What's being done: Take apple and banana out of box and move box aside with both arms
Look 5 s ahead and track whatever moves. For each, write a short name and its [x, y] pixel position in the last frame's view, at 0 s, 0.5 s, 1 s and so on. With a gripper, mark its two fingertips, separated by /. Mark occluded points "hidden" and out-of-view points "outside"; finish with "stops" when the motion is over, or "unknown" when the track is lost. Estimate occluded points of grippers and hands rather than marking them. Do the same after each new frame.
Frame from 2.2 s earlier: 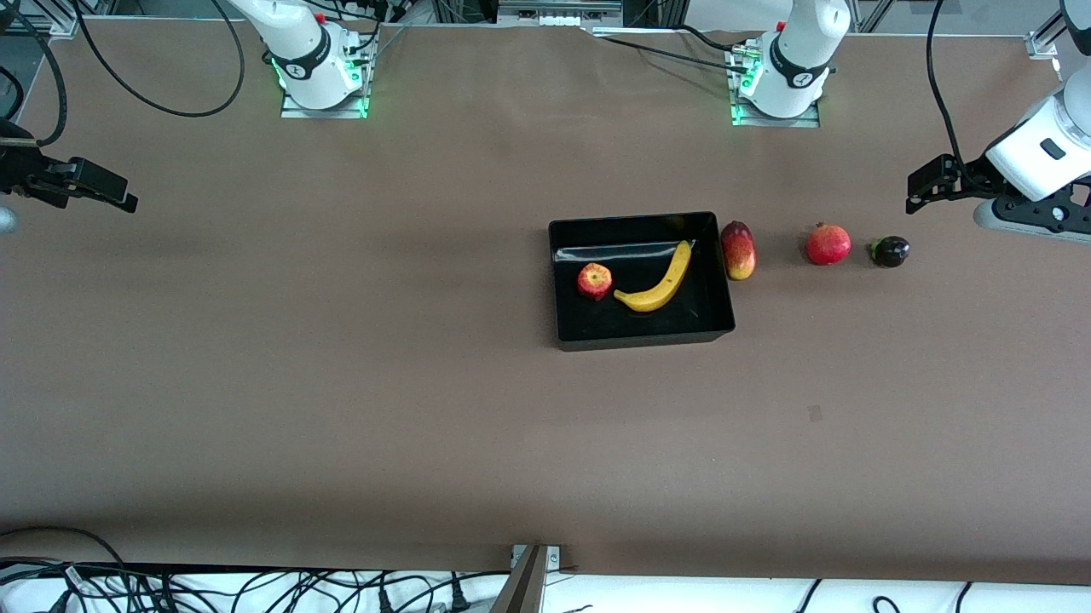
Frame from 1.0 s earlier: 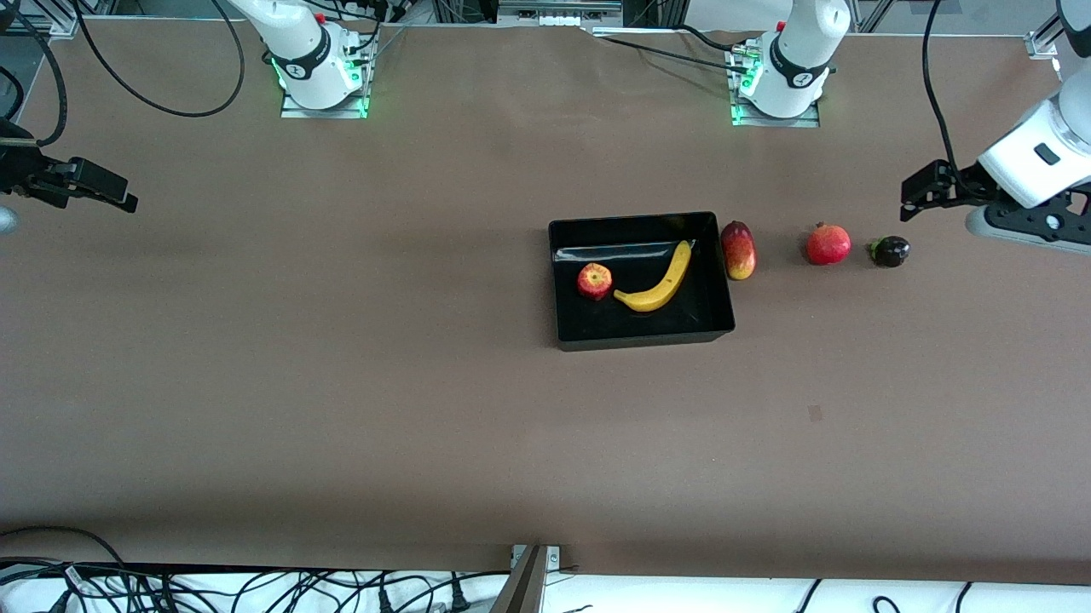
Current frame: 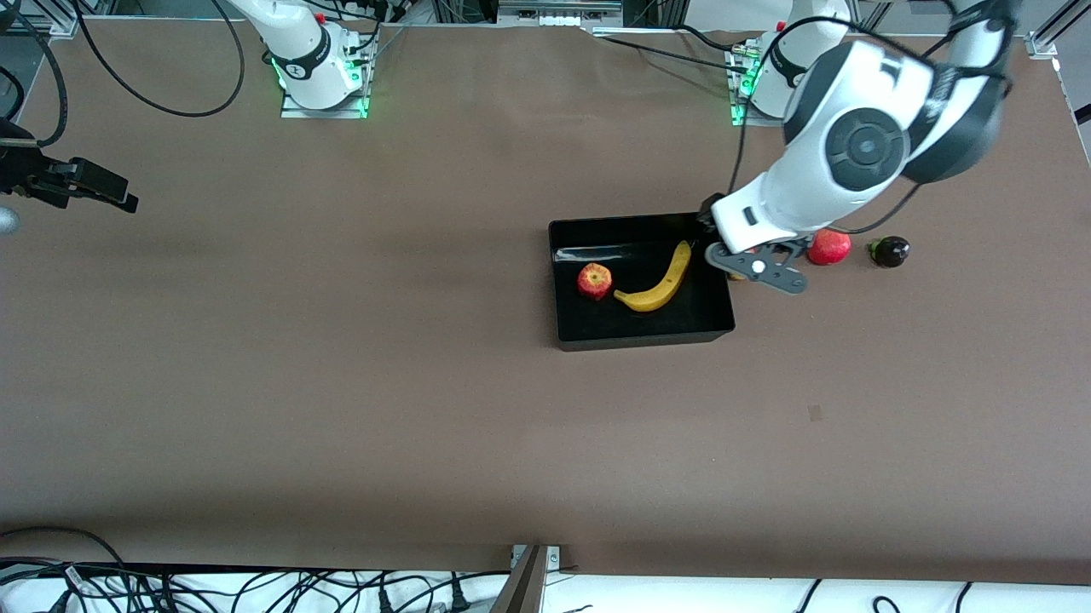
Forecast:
small red-yellow apple: [595, 281] [595, 281] [595, 281] [595, 281] [595, 281] [593, 286] [609, 289] [659, 295] [720, 311] [779, 327] [779, 328]
robot's left gripper: [711, 227]/[764, 248] [646, 239]/[695, 253] [592, 250]/[637, 262] [581, 261]/[623, 272] [576, 265]/[617, 276] [582, 271]/[604, 277] [593, 270]/[617, 276] [659, 275]/[686, 283] [743, 294]/[767, 306] [772, 307]/[795, 318] [769, 310]/[790, 321]
robot's right gripper: [68, 202]/[132, 206] [68, 202]/[132, 206] [69, 202]/[132, 206] [69, 202]/[132, 206] [68, 202]/[132, 206] [68, 202]/[132, 206] [68, 202]/[132, 206] [68, 202]/[132, 206] [69, 202]/[132, 206] [124, 207]/[190, 203] [250, 221]/[311, 204]

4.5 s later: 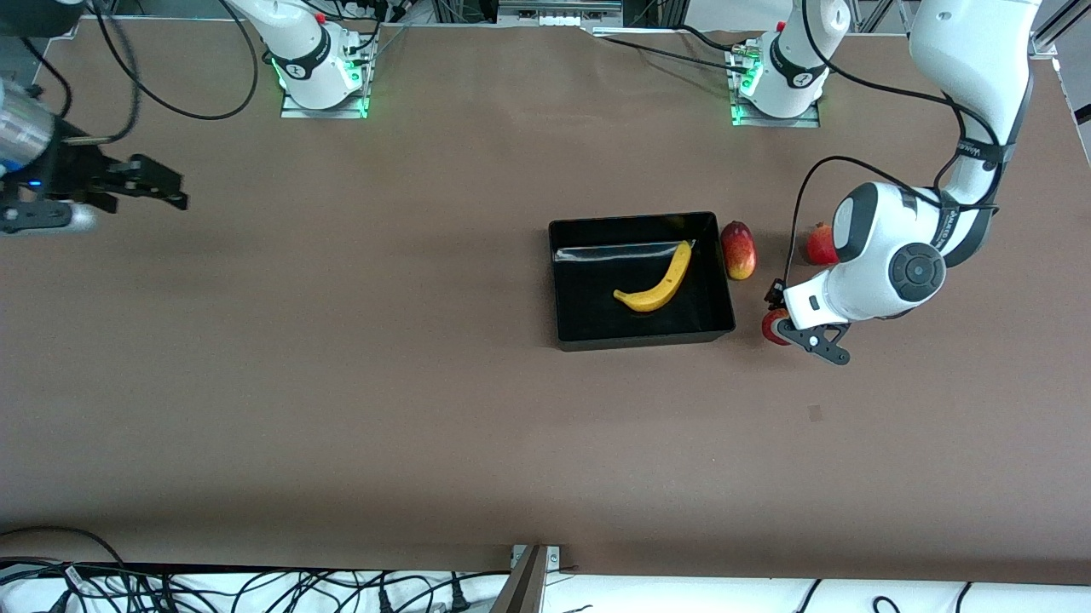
robot's left gripper: [772, 306]/[795, 318] [769, 310]/[790, 321] [766, 308]/[796, 324] [755, 270]/[798, 295] [668, 236]/[711, 257] [646, 252]/[684, 273] [645, 254]/[681, 275] [651, 262]/[673, 274] [661, 268]/[662, 269] [671, 264]/[671, 264] [702, 253]/[702, 253]
robot's right gripper: [119, 207]/[184, 204] [247, 220]/[308, 203] [297, 271]/[354, 251] [375, 262]/[425, 239] [349, 281]/[403, 258] [304, 274]/[362, 253] [291, 274]/[350, 253] stops

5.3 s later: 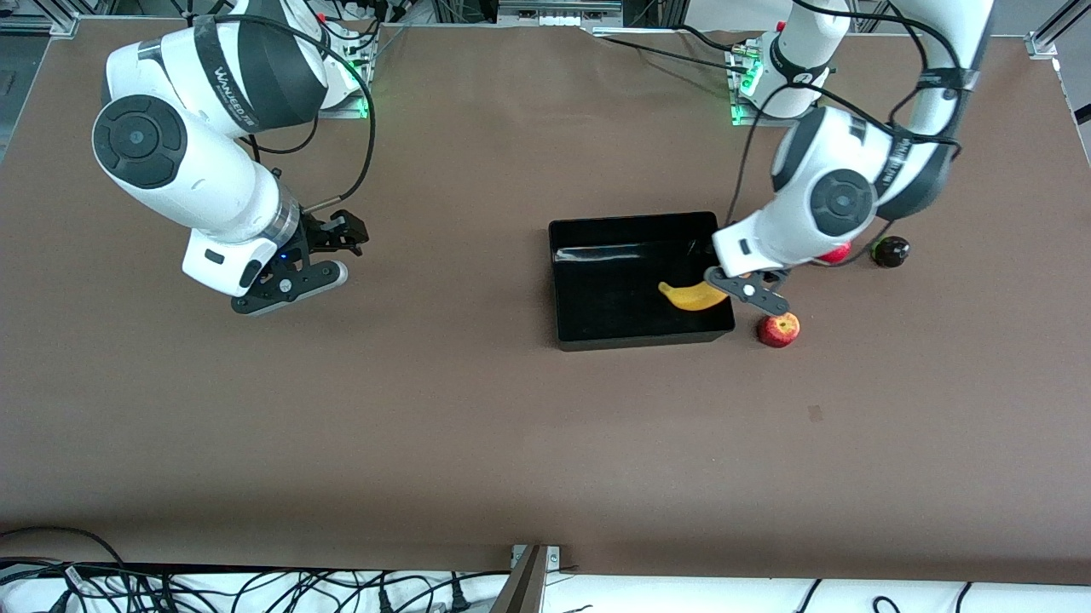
yellow banana: [702, 291] [803, 309] [840, 305] [842, 315] [844, 325] stops
black plastic box: [641, 281] [641, 281] [641, 281] [643, 274] [646, 267] [535, 292] [416, 314] [331, 311] [340, 301] stops
robot's left gripper: [734, 264]/[734, 264] [833, 293]/[833, 293] [863, 304]/[863, 304] [857, 321]/[857, 321] [857, 320]/[867, 344] [879, 305]/[918, 342] [919, 246]/[973, 286] [946, 194]/[1013, 227] [924, 191]/[992, 217] stops
robot's right gripper: [299, 271]/[357, 251] [427, 268]/[480, 254] [520, 290]/[567, 281] [551, 292]/[580, 285] [558, 292]/[560, 292] [471, 283]/[473, 283] [319, 306]/[321, 306] [250, 301]/[251, 301] [239, 289]/[263, 290] [194, 306]/[246, 308] [114, 303]/[174, 307]

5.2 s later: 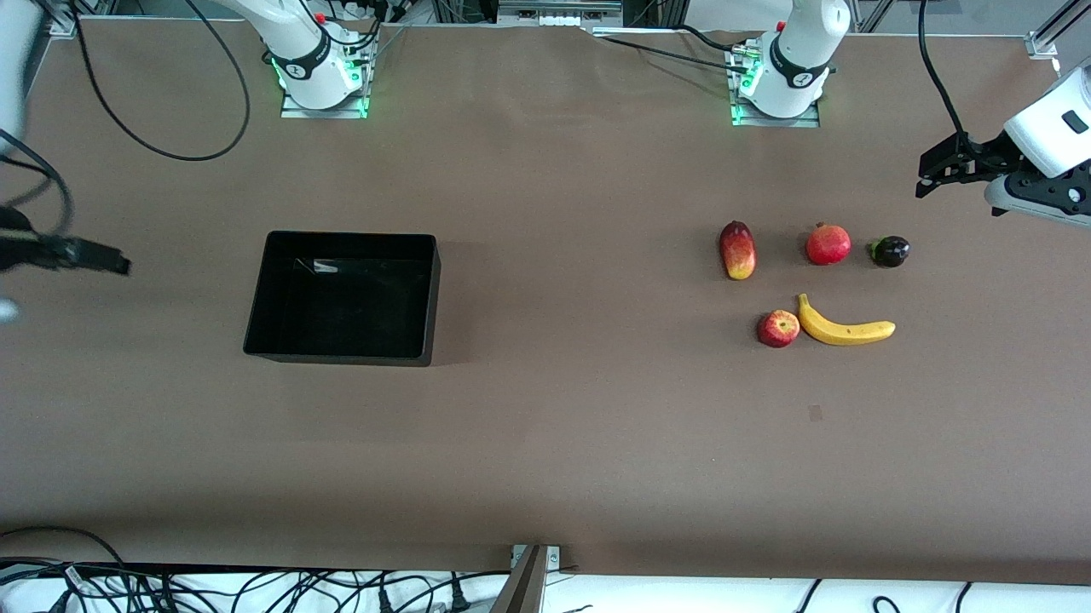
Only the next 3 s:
robot's right gripper: [62, 262]/[126, 268] [18, 204]/[83, 207] [55, 186]/[122, 189] [55, 190]/[121, 194] [50, 200]/[116, 204] [61, 217]/[123, 220] [63, 206]/[127, 209]

